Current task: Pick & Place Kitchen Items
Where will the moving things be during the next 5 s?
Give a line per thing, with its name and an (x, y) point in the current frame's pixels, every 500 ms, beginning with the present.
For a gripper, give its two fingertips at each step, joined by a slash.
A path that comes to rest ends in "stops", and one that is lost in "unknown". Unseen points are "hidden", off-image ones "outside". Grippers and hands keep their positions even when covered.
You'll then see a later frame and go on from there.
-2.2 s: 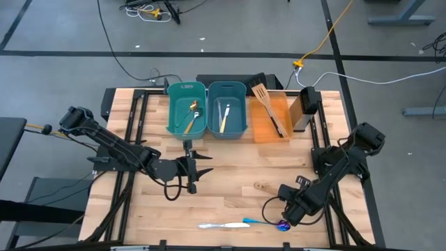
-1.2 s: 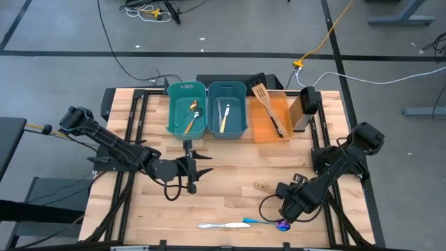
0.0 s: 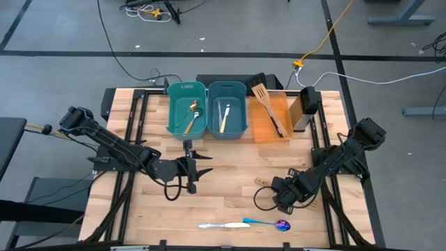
wooden slotted fork: (286, 193) (286, 193) (286, 192) (287, 192) (287, 191) (286, 192) (284, 193) (277, 191) (267, 180) (258, 159) (255, 133)
robot's right gripper: (283, 198)/(285, 190) (283, 195)/(286, 187) (285, 196)/(287, 189) (285, 195)/(288, 188) (286, 192)/(287, 189) (286, 192)/(287, 189) (284, 194)/(286, 191) (272, 192)/(273, 188) (262, 180)/(263, 177) (252, 158)/(253, 155) (250, 135)/(253, 132)

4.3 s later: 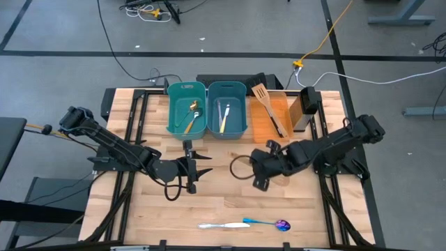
wooden slotted fork: (260, 169) (256, 144) (254, 120) (260, 108) (264, 105) (268, 106) (270, 111) (269, 114) stops
robot's right gripper: (254, 168)/(256, 165) (250, 145)/(252, 142) (252, 125)/(255, 122) (257, 108)/(260, 106) (260, 103)/(263, 102) (265, 103)/(267, 102) (268, 108)/(271, 107) (266, 108)/(272, 106) (261, 117)/(264, 115) (258, 142)/(260, 138) (259, 169)/(260, 165)

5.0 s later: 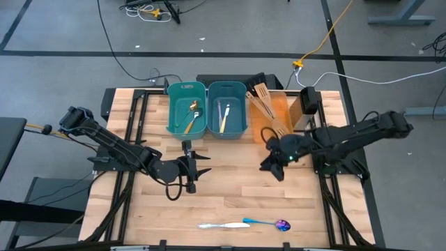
robot's right gripper: (259, 169)/(260, 165) (262, 198)/(261, 192) (259, 228)/(258, 222) (266, 240)/(266, 234) (269, 234)/(269, 229) (265, 248)/(265, 243) (270, 234)/(271, 229) (271, 229)/(271, 224) stops

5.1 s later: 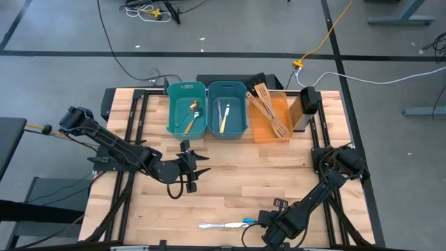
iridescent blue spoon: (268, 223) (267, 223) (267, 225) (259, 217) (251, 209) (242, 199) (235, 196) (228, 195) (222, 195) (217, 199) (214, 196)
robot's left gripper: (209, 159)/(211, 168) (209, 159)/(211, 168) (209, 159)/(211, 168) (209, 159)/(211, 168) (209, 159)/(211, 168) (209, 159)/(211, 168) (211, 160)/(212, 169) (216, 165)/(216, 175) (215, 180)/(213, 192) (211, 186)/(207, 198) (206, 195)/(200, 207)
robot's right gripper: (272, 226)/(273, 222) (273, 224)/(273, 223) (273, 226)/(273, 225) (271, 216)/(271, 215) (260, 208)/(260, 207) (249, 198)/(249, 198) (241, 189)/(241, 188) (234, 188)/(234, 187) (228, 194)/(228, 193) (222, 199)/(222, 198) (219, 195)/(219, 195)

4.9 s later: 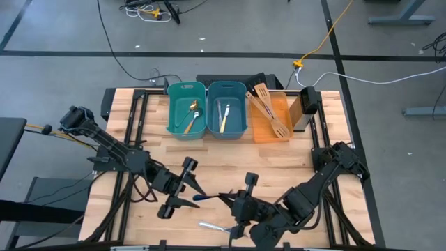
iridescent blue spoon: (214, 196) (212, 197) (211, 197) (211, 197) (211, 197) (210, 187) (202, 166) (185, 131) (177, 113) (174, 105) (177, 105)
robot's left gripper: (206, 195)/(200, 207) (210, 196)/(206, 208) (214, 196)/(210, 208) (213, 200)/(212, 202) (214, 199)/(214, 200) (219, 188)/(219, 190) (217, 160)/(217, 161) (195, 126)/(195, 127) (186, 105)/(186, 105) (182, 93)/(182, 93) (180, 90)/(181, 90)
robot's right gripper: (219, 195)/(219, 194) (217, 195)/(217, 195) (217, 195)/(217, 194) (217, 196)/(217, 195) (217, 197)/(217, 195) (221, 195)/(222, 192) (234, 184)/(235, 182) (242, 177)/(243, 174) (242, 159)/(243, 157) (241, 146)/(242, 144) (241, 139)/(242, 138)

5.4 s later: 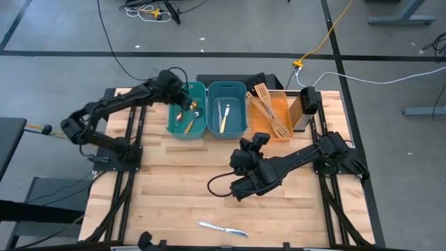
iridescent blue spoon: (182, 108) (185, 111) (188, 114) (190, 116) hidden hidden hidden hidden (190, 116) stops
robot's left gripper: (186, 98)/(187, 98) (189, 102)/(190, 103) (189, 103)/(190, 104) (190, 105)/(192, 106) (198, 111)/(199, 113) (205, 133)/(205, 135) (204, 156)/(203, 159) (200, 177)/(199, 180) (192, 195)/(192, 198) (193, 213)/(192, 216) (194, 224)/(193, 227)

